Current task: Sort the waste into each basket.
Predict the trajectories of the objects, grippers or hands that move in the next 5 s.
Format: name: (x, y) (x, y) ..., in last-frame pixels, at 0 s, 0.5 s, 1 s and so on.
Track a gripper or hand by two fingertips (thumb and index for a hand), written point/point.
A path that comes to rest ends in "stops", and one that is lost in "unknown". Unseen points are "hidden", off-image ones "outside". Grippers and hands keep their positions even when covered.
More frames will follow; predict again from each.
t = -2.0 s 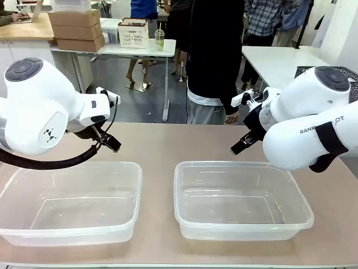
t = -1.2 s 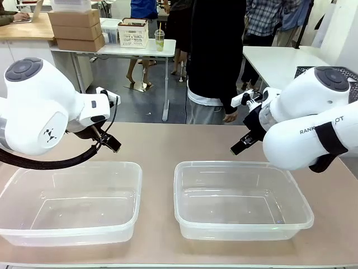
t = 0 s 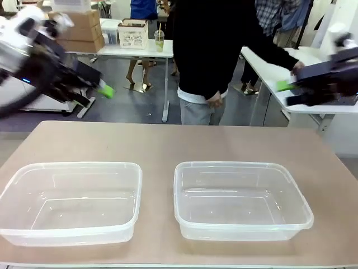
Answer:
dark gray woven basket: (329, 87) (302, 99) (291, 137) (292, 142) stops
crushed red can: hidden (317, 109) (299, 155) (299, 160) (299, 160) (299, 160) (299, 160) (299, 160) (299, 160) (300, 160) (302, 159)
crushed red can: hidden (303, 102) (289, 140) (289, 145) (289, 144) (289, 144) (287, 145) (284, 144) (285, 145) (283, 144) (281, 143)
crushed black can: hidden hidden (271, 114) (274, 118) hidden hidden (287, 132) (286, 130) hidden hidden hidden
water bottle with blue cap and pink label: hidden hidden (280, 132) (280, 137) (280, 137) hidden hidden hidden (302, 150) stops
hand on the left: (220, 105)/(215, 107) (194, 117)/(190, 119) (176, 122)/(172, 125) (193, 117)/(190, 121) (241, 99)/(243, 106) (290, 132)/(289, 145) (283, 123)/(285, 130) (282, 127)/(280, 141) outside outside (296, 140)/(291, 151)
hand on the right: (294, 74)/(302, 72) (286, 77)/(294, 76) (295, 110)/(305, 109) (299, 115)/(309, 114) outside (304, 123)/(310, 128) (296, 137)/(304, 142) (291, 132)/(298, 130) outside outside (297, 142)/(304, 146)
robot's left gripper: (110, 95)/(90, 103) (30, 39)/(25, 70) (55, 49)/(46, 76) (58, 90)/(40, 108) outside (10, 159)/outside outside outside (11, 179)/outside (12, 192)/outside (15, 192)/outside
robot's right gripper: (285, 102)/(277, 87) (334, 102)/(342, 73) (327, 99)/(335, 70) (295, 102)/(295, 75) (196, 158)/(173, 151) (197, 160)/(171, 147) (143, 189)/(106, 175) (146, 190)/(108, 178) (155, 199)/(118, 191) (146, 212)/(123, 208) (143, 212)/(124, 209)

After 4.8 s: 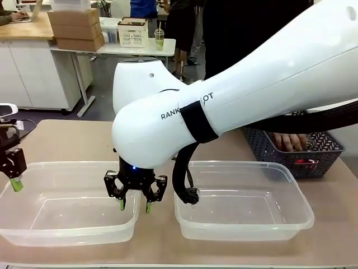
clear plastic bin: (69, 202) (67, 202) (68, 192) (76, 171) (86, 151) (89, 151) (107, 148) (136, 149) (165, 150) (171, 150) (171, 150)
crushed red can: (302, 159) (302, 159) (302, 159) (302, 159) (302, 159) (302, 159) (301, 158) (300, 156) (298, 155) (293, 141) (288, 124)
crumpled clear plastic cup: (308, 149) (305, 148) (305, 148) (305, 148) (305, 148) (305, 146) (304, 143) (302, 144) (300, 145) (297, 145) (295, 145)
hand on the left: (296, 140)/(291, 151) outside outside (285, 130)/(282, 138) (279, 120)/(274, 128) (285, 127)/(278, 138) (296, 132)/(291, 145) (291, 130)/(286, 140) (286, 127)/(281, 134) (285, 120)/(279, 128) (284, 113)/(279, 122)
hand on the right: (297, 145)/(303, 147) (297, 139)/(305, 144) (295, 139)/(304, 140) (291, 135)/(300, 138) (287, 137)/(295, 144) (288, 148)/(298, 150) (291, 146)/(301, 147) (288, 145)/(297, 149) (285, 145)/(294, 150) (289, 131)/(300, 138) (295, 114)/(308, 122)
robot's left gripper: (9, 194)/(1, 195) (12, 193)/(5, 194) (11, 190)/(7, 190) (10, 162)/(6, 162) (34, 121)/(29, 122) (30, 131)/(25, 132) (50, 128)/(46, 128) (100, 122)/(96, 123) (112, 130)/(109, 131) stops
robot's right gripper: (138, 213)/(130, 212) (138, 213)/(130, 212) (136, 213)/(133, 213) (155, 179)/(152, 179) (172, 163)/(169, 163) (170, 166)/(168, 166) (194, 146)/(191, 146) (231, 153)/(229, 153) (240, 161)/(237, 161) stops

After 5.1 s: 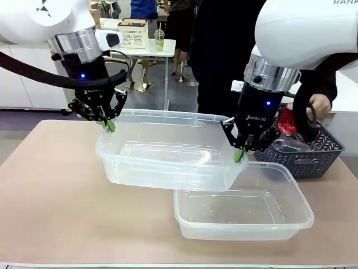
clear plastic bin: (171, 150) (171, 150) (171, 150) (171, 150) (171, 150) (171, 150) (171, 150) (171, 150) (171, 150) (171, 150) (167, 138)
crushed red can: (287, 120) (224, 71) (176, 130) (166, 142) (166, 142) (168, 142) (169, 142) (170, 142) (171, 142) (172, 142) (170, 131)
crushed red can: (278, 142) (277, 141) (277, 140) (281, 122) (206, 82) (173, 115) (161, 156) (166, 157) (171, 157) (173, 157) (171, 147)
crushed black can: hidden hidden hidden hidden hidden hidden (245, 85) (221, 114) (198, 143) (193, 149) (190, 140)
hand on the left: (284, 111)/(279, 121) (224, 69)/(223, 83) (211, 93)/(203, 101) (267, 108)/(262, 118) (207, 79)/(183, 87) (217, 71)/(200, 82) (239, 73)/(235, 86) (211, 82)/(207, 93) (182, 90)/(179, 100) (156, 80)/(152, 99) (126, 91)/(130, 120)
hand on the right: (296, 111)/(309, 119) (276, 123)/(279, 129) (276, 124)/(281, 133) (287, 106)/(298, 113) (278, 119)/(284, 123) outside outside outside outside (237, 95)/(242, 108) (225, 94)/(210, 123)
robot's left gripper: (113, 130)/(109, 131) (113, 130)/(109, 131) (113, 130)/(109, 131) (113, 130)/(109, 131) (113, 130)/(109, 131) (113, 130)/(109, 131) (113, 130)/(109, 131) (113, 130)/(109, 131) (113, 130)/(109, 131) (113, 130)/(109, 131) (113, 116)/(110, 116)
robot's right gripper: (240, 161)/(238, 161) (240, 161)/(238, 161) (240, 161)/(238, 161) (240, 161)/(238, 161) (240, 161)/(238, 161) (240, 161)/(238, 161) (240, 161)/(238, 161) (240, 161)/(238, 161) (240, 161)/(238, 161) (240, 161)/(238, 161) (232, 149)/(230, 149)

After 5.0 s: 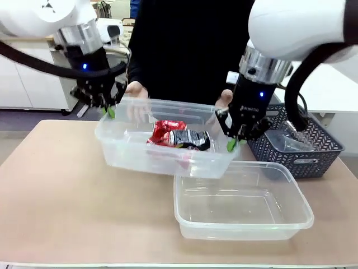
clear plastic bin: (167, 138) (162, 121) (163, 121) (163, 120) (164, 119) (164, 119) (164, 121) (160, 121) (131, 107) (70, 120) (54, 131)
crushed red can: (170, 131) (166, 115) (166, 116) (166, 115) (167, 115) (166, 115) (167, 117) (164, 116) (142, 103) (68, 119) (69, 132)
crushed red can: (171, 147) (167, 127) (167, 127) (167, 126) (168, 126) (168, 126) (168, 128) (165, 128) (135, 113) (61, 128) (45, 136)
crushed black can: (190, 140) (183, 122) (183, 122) (184, 121) (185, 120) (183, 121) (184, 122) (180, 122) (148, 113) (78, 127) (61, 139)
hand on the left: (126, 91)/(130, 120) (129, 86)/(127, 118) (129, 85)/(126, 116) (130, 85)/(127, 116) (128, 86)/(129, 116) (126, 89)/(129, 116) (127, 90)/(130, 117) (124, 90)/(126, 117) (99, 76)/(100, 99) (79, 86)/(73, 104) (103, 102)/(98, 111)
hand on the right: (225, 94)/(210, 123) (209, 92)/(200, 119) (210, 93)/(200, 120) (210, 93)/(200, 119) (211, 91)/(201, 117) (210, 93)/(200, 118) (211, 94)/(200, 119) (207, 94)/(196, 118) (185, 105)/(170, 121) outside (222, 122)/(225, 126)
robot's left gripper: (113, 116)/(110, 116) (117, 107)/(114, 107) (116, 105)/(113, 105) (124, 103)/(104, 104) (127, 90)/(100, 92) (134, 74)/(107, 79) (137, 78)/(110, 83) (141, 73)/(114, 80) (187, 99)/(155, 112) (211, 138)/(178, 145) (207, 144)/(174, 150)
robot's right gripper: (232, 149)/(230, 149) (217, 128)/(215, 128) (217, 130)/(215, 130) (223, 130)/(209, 127) (229, 105)/(211, 96) (231, 85)/(209, 70) (231, 89)/(209, 75) (231, 88)/(209, 72) (292, 114)/(274, 92) (329, 122)/(304, 121) (333, 157)/(307, 159)

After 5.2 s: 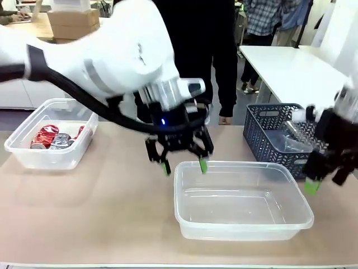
clear plastic bin: (241, 200) (241, 200) (248, 202) (246, 210) (247, 211) (256, 201) (240, 184) (188, 159) (169, 161) (168, 164) (168, 165)
large clear plastic bottle: (300, 138) (300, 138) hidden hidden (282, 134) (279, 134) (276, 133) (273, 133) (272, 133) (269, 132) (266, 113)
water bottle with blue cap and pink label: (295, 151) (295, 151) hidden hidden (282, 141) (282, 141) (282, 140) (282, 140) (281, 140) (280, 140) (277, 137)
crumpled clear plastic cup: (296, 146) (296, 146) hidden hidden (288, 138) (290, 137) (292, 136) (291, 137) (295, 137) (297, 135) (285, 131)
hand on the left: (116, 108)/(114, 114) outside (283, 91)/(280, 101) (281, 133)/(274, 143) (277, 123)/(266, 137) (292, 117)/(283, 135) (298, 116)/(291, 134) (292, 123)/(286, 134) (277, 129)/(268, 133) (277, 132)/(264, 132) (271, 114)/(263, 120)
hand on the right: (222, 122)/(225, 126) (223, 122)/(227, 124) outside (282, 108)/(287, 117) (280, 109)/(290, 116) (286, 114)/(294, 123) (289, 116)/(296, 127) (288, 115)/(295, 126) (288, 114)/(296, 130) (288, 105)/(302, 122) (286, 101)/(292, 103)
robot's left gripper: (206, 171)/(172, 174) (196, 207)/(162, 205) (184, 201)/(179, 201) (183, 197)/(173, 196) (180, 196)/(178, 196) (180, 186)/(178, 186) (170, 149)/(168, 150) (122, 133)/(120, 134) (112, 139)/(110, 139) (116, 146)/(114, 146) (115, 145)/(113, 145)
robot's right gripper: (339, 184)/(311, 191) (310, 190)/(281, 191) (278, 193)/(273, 193) (283, 185)/(280, 185) (293, 189)/(292, 189) (301, 186)/(300, 186) (306, 168)/(304, 168) (244, 143)/(243, 143) (226, 147)/(224, 147) (225, 152)/(224, 152) (225, 152)/(224, 151)

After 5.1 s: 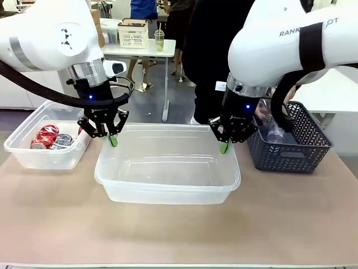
clear plastic bin: (168, 165) (168, 165) (168, 165) (168, 165) (168, 165) (168, 165) (168, 165) (168, 165) (168, 165) (165, 155) (160, 140)
large clear plastic bottle: (265, 109) (185, 73) (172, 138) (165, 177) (165, 177) (165, 177) (165, 177) (165, 177) (165, 177) (162, 165) (158, 147)
water bottle with blue cap and pink label: (276, 136) (274, 134) (282, 106) (254, 98) (175, 120) (142, 154) (147, 164) (146, 165) (145, 165) (144, 155) (142, 140)
crumpled clear plastic cup: (281, 130) (277, 132) (276, 133) (275, 133) (275, 133) (238, 91) (199, 123) (195, 150) (197, 154) (193, 145) (187, 131)
hand on the left: (269, 110)/(263, 118) (197, 49)/(167, 78) (201, 69)/(186, 91) (196, 89)/(190, 105) (179, 109)/(172, 120) (228, 78)/(220, 96) (194, 101)/(189, 110) (165, 104)/(166, 112) (136, 92)/(145, 110) (127, 93)/(133, 125) (128, 95)/(130, 127)
hand on the right: (285, 101)/(290, 99) (266, 127)/(281, 134) (281, 105)/(290, 106) (283, 102)/(292, 103) (265, 127)/(281, 136) outside outside outside (203, 92)/(199, 105) (211, 100)/(200, 123) (205, 101)/(196, 122)
robot's left gripper: (115, 145)/(113, 145) (115, 145)/(113, 145) (115, 145)/(113, 145) (115, 145)/(113, 146) (115, 145)/(113, 146) (115, 145)/(113, 146) (115, 145)/(113, 146) (115, 145)/(113, 146) (115, 145)/(113, 146) (114, 138)/(112, 138) (117, 126)/(116, 126)
robot's right gripper: (225, 152)/(224, 151) (225, 152)/(224, 151) (225, 152)/(224, 151) (225, 152)/(224, 152) (225, 152)/(224, 152) (225, 152)/(224, 152) (225, 152)/(224, 152) (225, 152)/(224, 152) (225, 152)/(224, 152) (220, 144)/(219, 144) (209, 130)/(208, 130)

